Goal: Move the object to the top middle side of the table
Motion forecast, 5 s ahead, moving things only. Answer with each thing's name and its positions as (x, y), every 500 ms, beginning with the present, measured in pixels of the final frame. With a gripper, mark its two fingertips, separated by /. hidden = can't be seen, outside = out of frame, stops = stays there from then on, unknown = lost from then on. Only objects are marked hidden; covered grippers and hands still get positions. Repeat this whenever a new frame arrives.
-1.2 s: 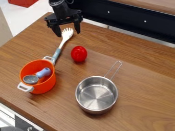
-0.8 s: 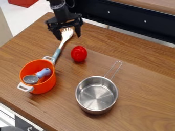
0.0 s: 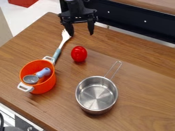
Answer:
white pasta spoon with teal handle: (62, 46) (62, 46) (62, 46) (62, 46) (62, 46) (62, 46) (62, 46) (61, 46) (59, 45) (58, 39) (58, 27)
black robot gripper: (72, 36)/(91, 35) (73, 42)/(92, 42) (65, 39)/(84, 38) (47, 31)/(66, 29) (40, 39)/(58, 38) (41, 45)/(59, 45) (43, 49)/(60, 51) (44, 52)/(60, 54) (48, 52)/(58, 54) (52, 46)/(57, 47) (52, 35)/(58, 36)

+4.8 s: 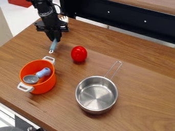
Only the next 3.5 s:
white pasta spoon with teal handle: (59, 33) (60, 20) (78, 16) (107, 23) (129, 34) (127, 37) (125, 39) (124, 41)
black robot gripper: (53, 41)/(58, 42) (56, 28)/(62, 28) (80, 21)/(82, 19) (112, 28)/(114, 25) (136, 41)/(138, 38) (132, 42)/(134, 39) (129, 44)/(131, 41) (126, 45)/(128, 42)

